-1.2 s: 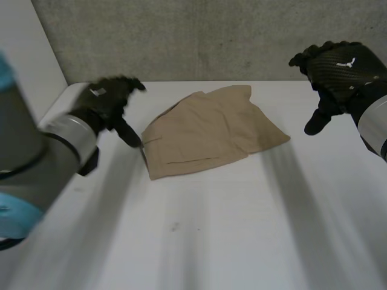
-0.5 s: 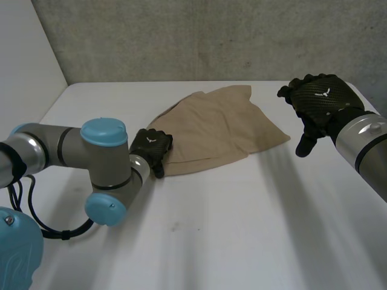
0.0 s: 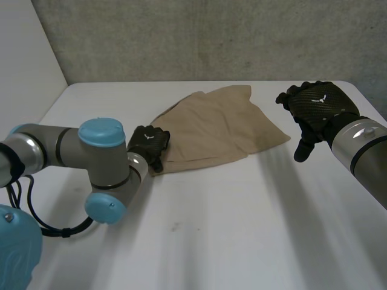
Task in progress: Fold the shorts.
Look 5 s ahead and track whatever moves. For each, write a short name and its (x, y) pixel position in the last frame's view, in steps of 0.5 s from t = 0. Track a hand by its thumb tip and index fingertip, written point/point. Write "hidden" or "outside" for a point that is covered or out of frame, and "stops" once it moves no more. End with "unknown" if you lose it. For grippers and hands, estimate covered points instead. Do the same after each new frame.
tan shorts: (207, 131) (208, 130) (191, 122) (118, 102) (86, 128) (143, 184) (142, 185) (142, 185) (141, 185) (139, 184) (138, 182)
left gloved robot hand: (158, 170)/(167, 135) (158, 168)/(166, 140) (128, 131)/(134, 112) (105, 61)/(108, 44) (175, 91)/(191, 59) (218, 182)/(242, 136) (170, 212)/(187, 168) (122, 242)/(133, 199) (110, 261)/(121, 218) (108, 281)/(121, 242) (111, 269)/(121, 243)
right gloved robot hand: (298, 159)/(278, 101) (297, 162)/(276, 106) (296, 164)/(275, 108) (297, 161)/(275, 104) (296, 159)/(275, 100) (288, 166)/(266, 114) (270, 174)/(249, 135) (252, 181)/(231, 156) (245, 175)/(227, 157) (243, 164)/(233, 151) (243, 163)/(235, 152)

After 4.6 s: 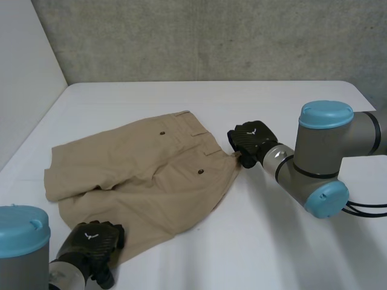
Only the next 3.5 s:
tan shorts: (138, 184) (138, 182) (151, 170) (169, 175) (188, 158) (208, 135) (213, 134) (212, 146)
left gloved robot hand: (108, 285)/(121, 246) (111, 265)/(121, 242) (99, 197)/(104, 183) (77, 141)/(80, 131) (96, 97)/(99, 84) (125, 55)/(129, 37) (141, 67)/(143, 22) (146, 155)/(157, 95)
right gloved robot hand: (243, 161)/(235, 150) (243, 164)/(235, 153) (246, 161)/(238, 150) (325, 153)/(313, 138) (328, 120)/(317, 103) (308, 81)/(299, 64) (302, 109)/(288, 73) (298, 170)/(281, 131)

